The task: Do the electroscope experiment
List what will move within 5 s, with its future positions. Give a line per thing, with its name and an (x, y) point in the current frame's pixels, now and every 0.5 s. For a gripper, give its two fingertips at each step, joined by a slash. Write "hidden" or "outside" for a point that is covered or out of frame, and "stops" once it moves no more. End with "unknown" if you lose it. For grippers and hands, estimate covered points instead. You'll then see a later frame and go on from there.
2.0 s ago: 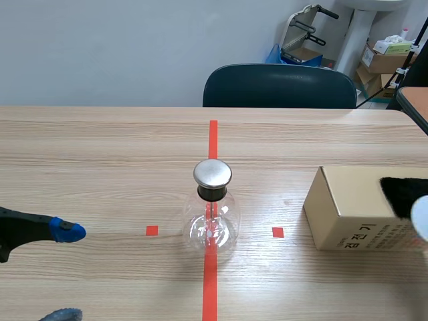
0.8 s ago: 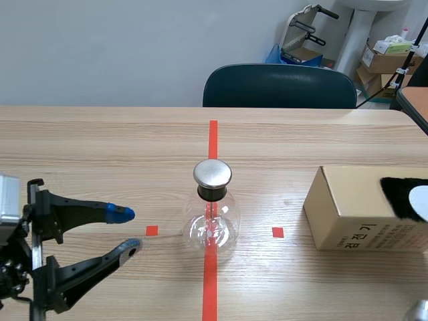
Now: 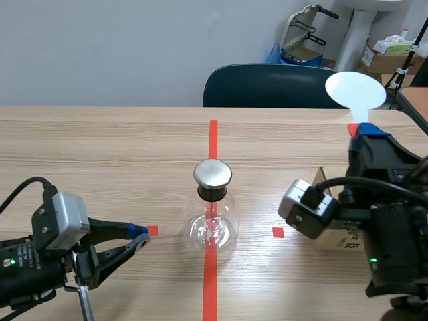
white paddle with red tape: (357, 101) (308, 136) (295, 147) (290, 151) stops
robot's left gripper: (150, 242)/(150, 242) (159, 237)/(159, 237) (172, 242)/(172, 242) (166, 237)/(166, 237) stops
robot's right gripper: (359, 127)/(359, 126) (309, 162)/(309, 161) (294, 175)/(294, 174) stops

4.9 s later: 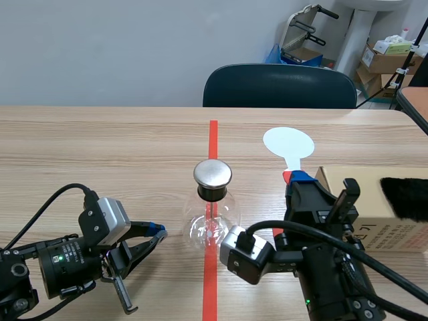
white paddle with red tape: (290, 152) (295, 150) (272, 153) (227, 163) (212, 168) (223, 171) (235, 170) (245, 168) (254, 165) (224, 178) (226, 178)
robot's right gripper: (293, 176)/(293, 175) (298, 176)/(298, 175) (277, 178)/(278, 177) (234, 191)/(234, 190) (223, 196)/(223, 195) (232, 192)/(232, 191) (273, 196)/(273, 195) (294, 184)/(294, 183) (269, 193)/(269, 193) (239, 209)/(239, 208) (239, 210)/(239, 209)

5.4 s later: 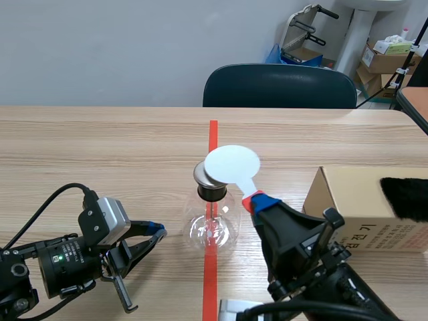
white paddle with red tape: (237, 174) (316, 155) (328, 155) (328, 155) (327, 155) (321, 156) (302, 159) (236, 177) (220, 182) stops
robot's right gripper: (255, 201)/(255, 200) (322, 182)/(322, 181) (333, 181)/(333, 180) (333, 181)/(333, 180) (333, 181)/(333, 180) (333, 181)/(333, 180) (307, 184)/(308, 183) (247, 205)/(247, 204) (239, 210)/(239, 209) stops

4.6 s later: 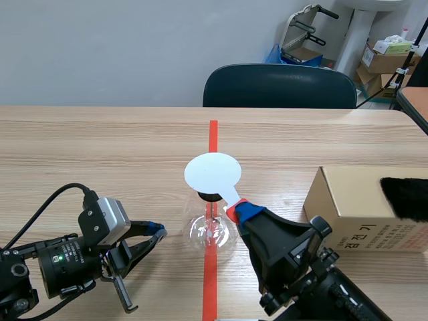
white paddle with red tape: (219, 183) (219, 183) (219, 183) (219, 183) (219, 183) (225, 180) (260, 167) (321, 155) (318, 158) (245, 174) (224, 180)
robot's right gripper: (239, 210)/(239, 209) (239, 210)/(239, 209) (239, 210)/(239, 209) (239, 210)/(239, 209) (239, 210)/(239, 209) (239, 210)/(239, 209) (278, 191)/(278, 190) (330, 181)/(331, 180) (325, 182)/(325, 181) (257, 200)/(257, 199) (239, 210)/(239, 209)

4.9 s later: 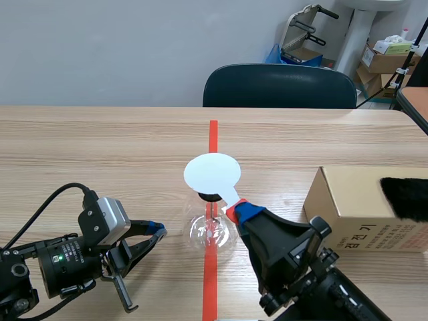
white paddle with red tape: (219, 183) (247, 169) (327, 155) (284, 165) (242, 175) (248, 174) (286, 166) (325, 157) (332, 158) stops
robot's right gripper: (239, 210)/(239, 209) (265, 196)/(265, 195) (332, 181)/(333, 180) (321, 182)/(321, 181) (258, 199)/(259, 198) (239, 210)/(239, 209) (283, 189)/(283, 188) (336, 181)/(337, 180) stops

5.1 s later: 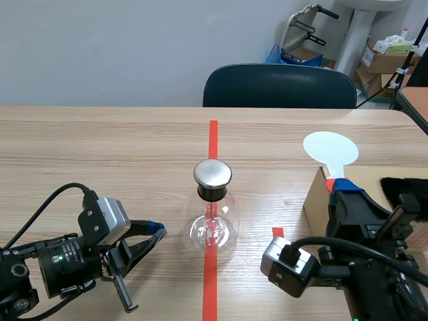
white paddle with red tape: (332, 159) (332, 158) (346, 164) (364, 172) (376, 184) (367, 209) (368, 212) stops
robot's left gripper: (165, 235)/(165, 235) (165, 235)/(165, 235) (164, 237)/(164, 237) (155, 245)/(162, 277) (143, 254)/(147, 307) (119, 227)/(126, 276) (109, 220)/(115, 267) stops
robot's right gripper: (337, 184)/(337, 184) (337, 184)/(337, 184) (338, 182)/(339, 181) (369, 176)/(370, 175) (387, 216)/(388, 215) (378, 239)/(379, 238) (381, 239)/(381, 238) (364, 260)/(398, 213) stops

